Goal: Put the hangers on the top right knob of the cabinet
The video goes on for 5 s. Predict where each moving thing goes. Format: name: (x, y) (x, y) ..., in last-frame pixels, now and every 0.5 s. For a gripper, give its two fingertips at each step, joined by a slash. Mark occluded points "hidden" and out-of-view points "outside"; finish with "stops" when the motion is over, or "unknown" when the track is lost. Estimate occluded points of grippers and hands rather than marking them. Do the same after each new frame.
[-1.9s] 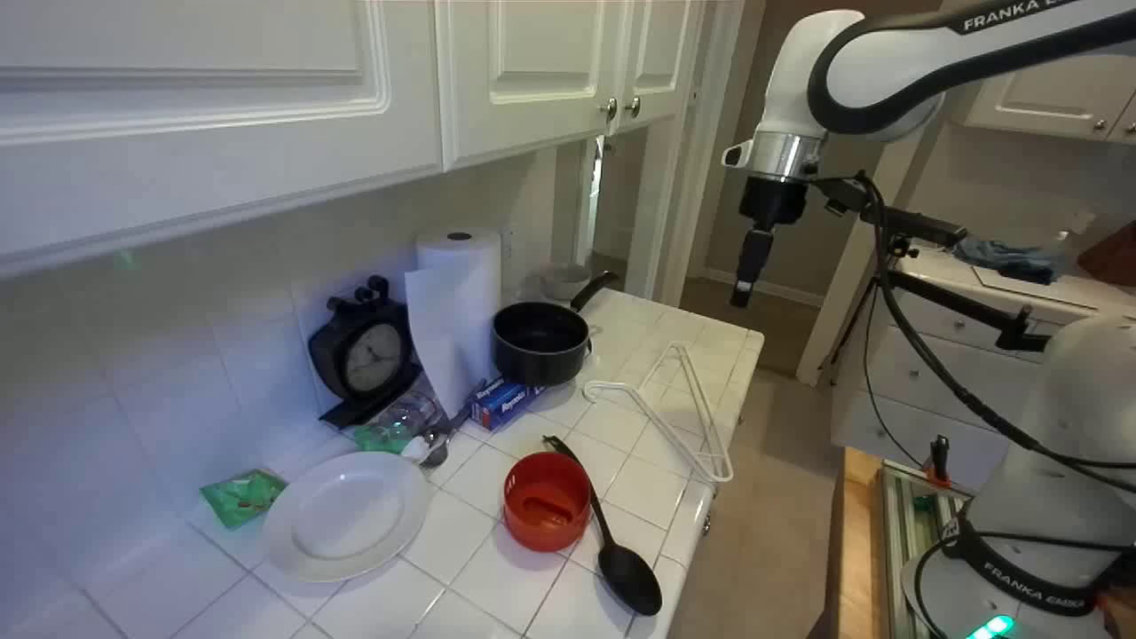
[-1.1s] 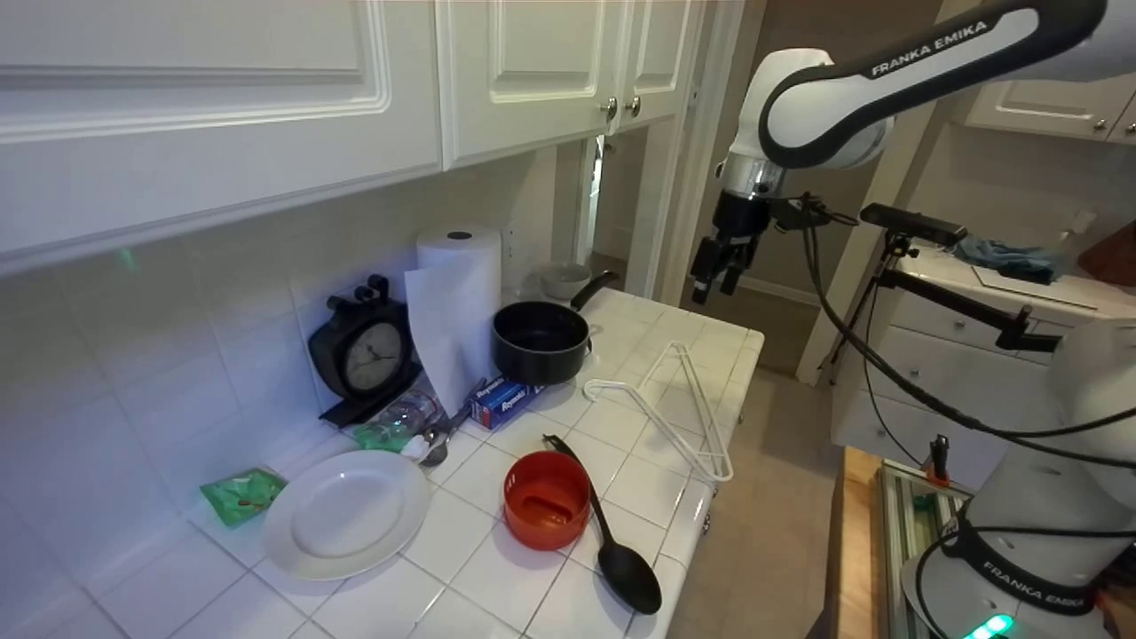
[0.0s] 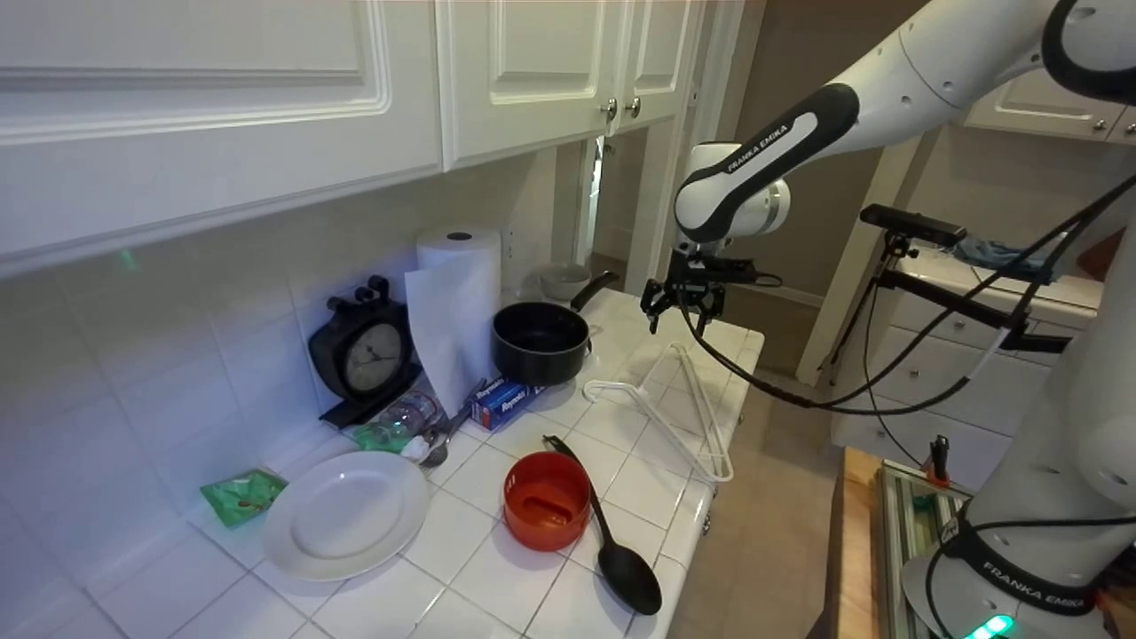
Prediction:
white plastic hangers: (669, 408) (669, 408) (669, 408) (669, 408) (669, 408) (668, 408) (664, 407) (667, 404) (674, 401) (674, 396) (673, 377)
gripper: (698, 334)/(655, 332) (686, 352)/(644, 349) (675, 362)/(634, 360) (671, 365)/(630, 362) (669, 369)/(628, 366) (667, 374)/(627, 371) (654, 377)/(631, 375) (642, 375)/(638, 375) (642, 375)/(638, 375) (643, 372)/(639, 371) (639, 352)/(635, 352)

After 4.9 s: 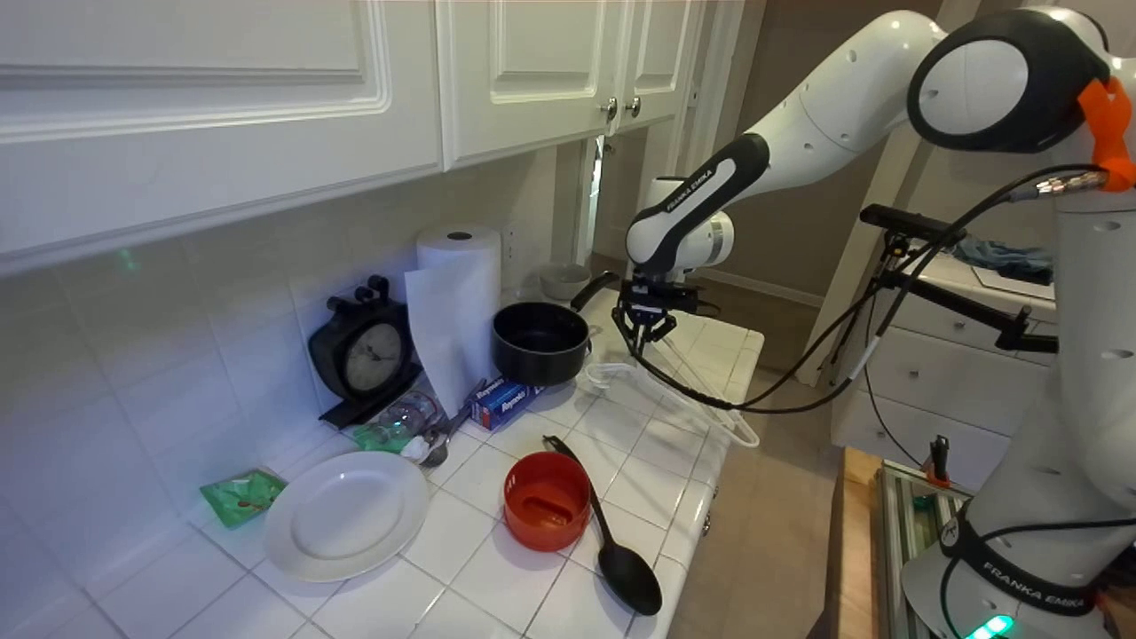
white plastic hangers: (673, 378) (676, 368) (675, 352) (681, 326) (690, 297) (699, 268) (699, 243) (699, 217) (698, 193) (693, 174) (681, 162)
gripper: (640, 355)/(635, 354) (639, 343)/(635, 342) (638, 322)/(634, 321) (644, 291)/(640, 289) (662, 257)/(658, 254) (678, 218)/(674, 216) (682, 195)/(679, 191) (690, 166)/(687, 163) (695, 139)/(692, 135) (696, 115)/(693, 110) (686, 110)/(684, 105)

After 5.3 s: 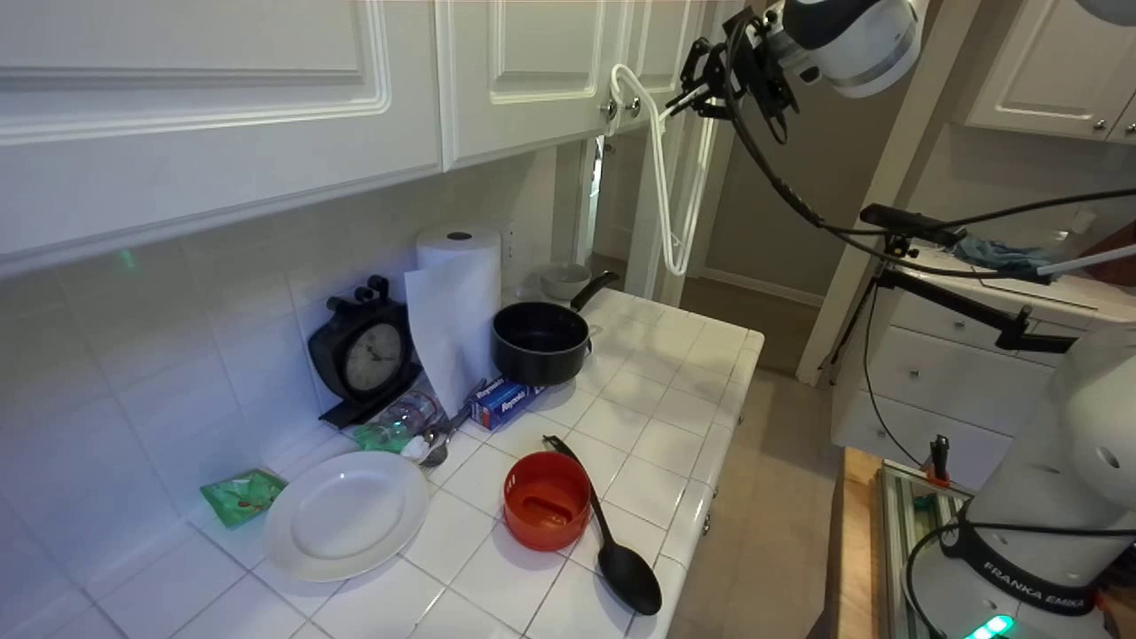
white plastic hangers: (667, 160) (653, 160) (647, 165) (641, 170) (636, 174) (635, 182) (631, 188) (627, 191) (619, 198) (610, 207) (601, 215)
gripper: (673, 111)/(670, 107) (660, 112)/(657, 107) (654, 121)/(651, 116) (648, 123)/(646, 118) (642, 130)/(640, 126) (642, 141)/(640, 137) (641, 147)/(639, 142) (640, 152)/(637, 148) (639, 157)/(636, 152) (653, 175)/(636, 149) (666, 188)/(636, 149)

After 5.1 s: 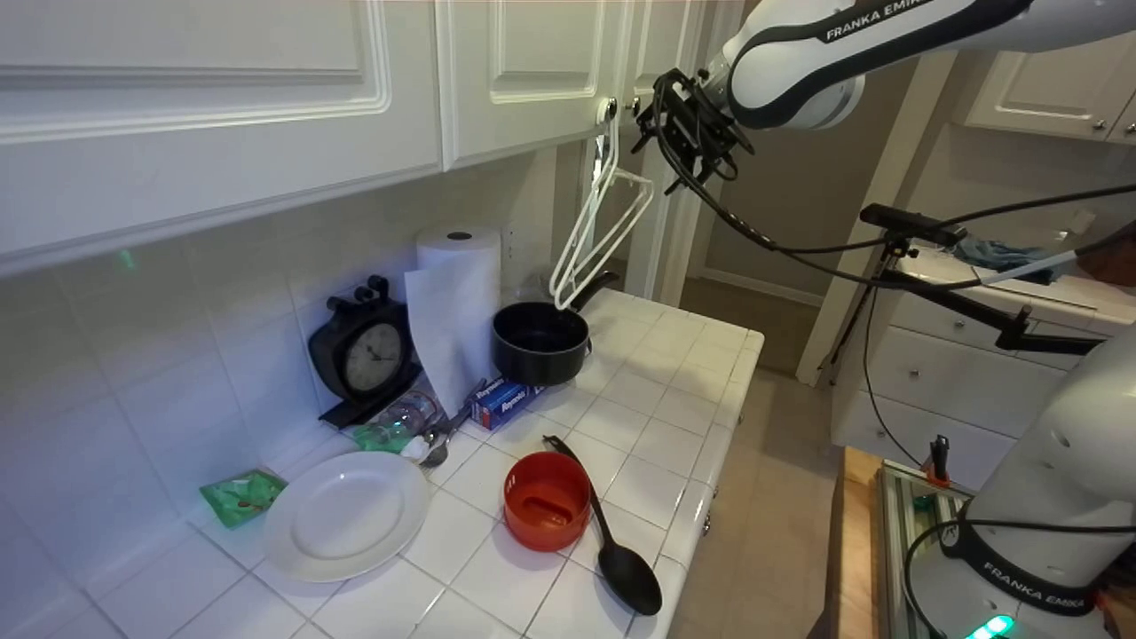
white plastic hangers: (600, 217) (594, 217) (588, 217) (582, 216) (581, 216) (584, 214) (587, 213) (576, 213) (583, 214) (590, 216) (595, 217)
gripper: (667, 190)/(637, 152) (685, 198)/(650, 163) (720, 207)/(675, 180) (742, 207)/(692, 189) (758, 204)/(710, 197) (759, 191)/(720, 195) (762, 177)/(731, 185) (762, 171)/(733, 182) (758, 166)/(729, 176) (751, 152)/(721, 161) (751, 152)/(721, 161)

